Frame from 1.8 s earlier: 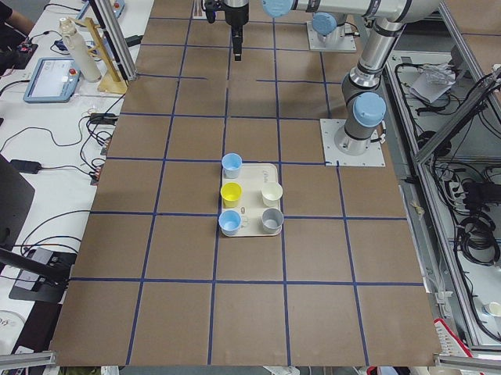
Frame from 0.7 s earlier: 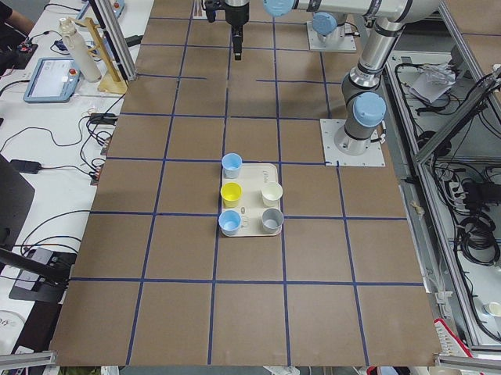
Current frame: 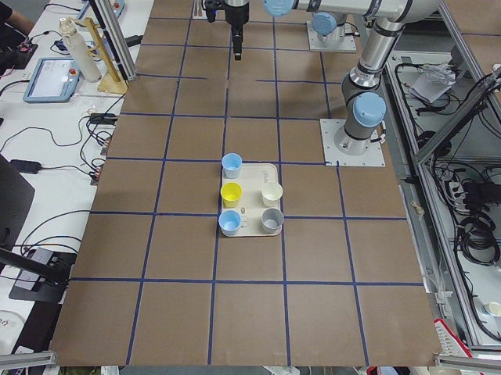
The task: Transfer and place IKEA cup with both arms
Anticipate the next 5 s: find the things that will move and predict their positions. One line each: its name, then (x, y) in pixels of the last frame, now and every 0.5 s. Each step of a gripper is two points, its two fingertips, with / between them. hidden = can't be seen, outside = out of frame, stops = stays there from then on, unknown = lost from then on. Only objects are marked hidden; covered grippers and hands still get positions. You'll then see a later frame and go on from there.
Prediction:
robot's left gripper: (238, 60)/(238, 44) (238, 60)/(238, 44) (238, 57)/(237, 41) (239, 55)/(239, 38) (246, 56)/(243, 33) (245, 54)/(239, 28) (245, 23)/outside (242, 14)/outside (239, 25)/(233, 2) (243, 26)/(238, 3) (246, 20)/outside

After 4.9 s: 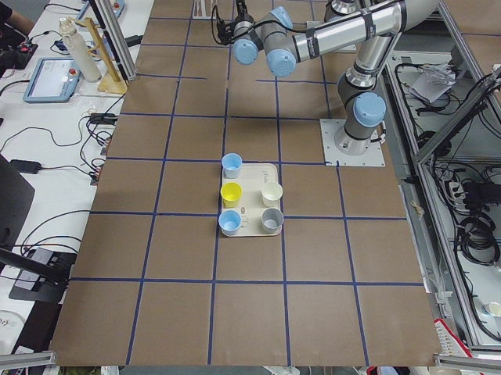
robot's left gripper: (246, 22)/outside (246, 13)/outside (245, 10)/outside (245, 4)/outside outside outside outside outside outside (253, 32)/(253, 31) (257, 84)/(257, 83)

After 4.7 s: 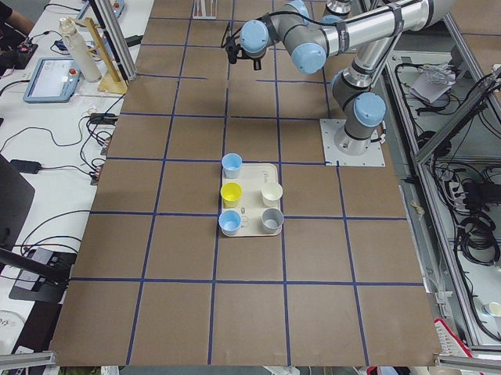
pink cup: hidden hidden hidden (258, 157) (259, 159) (260, 162) (261, 164) (262, 165) (263, 166) (266, 166) (267, 166)
robot's left gripper: (256, 58)/(256, 57) (258, 110)/(257, 109) (260, 145)/(260, 144) (258, 163)/(258, 162) (258, 170)/(258, 169) (261, 170)/(261, 169) (261, 171)/(261, 170) (262, 171)/(262, 171) stops

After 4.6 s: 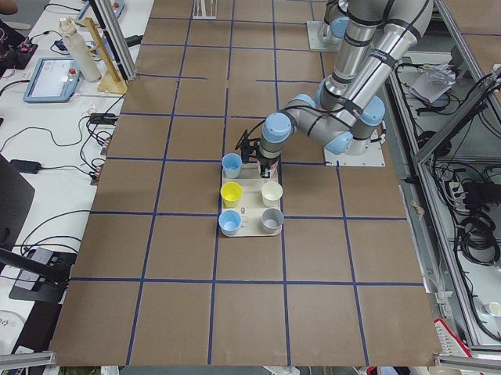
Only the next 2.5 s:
robot's left gripper: (262, 175)/(262, 168) (262, 176)/(262, 166) (260, 173)/(260, 152) (251, 127)/(252, 107) (250, 67)/(249, 50) (247, 50)/(246, 35)

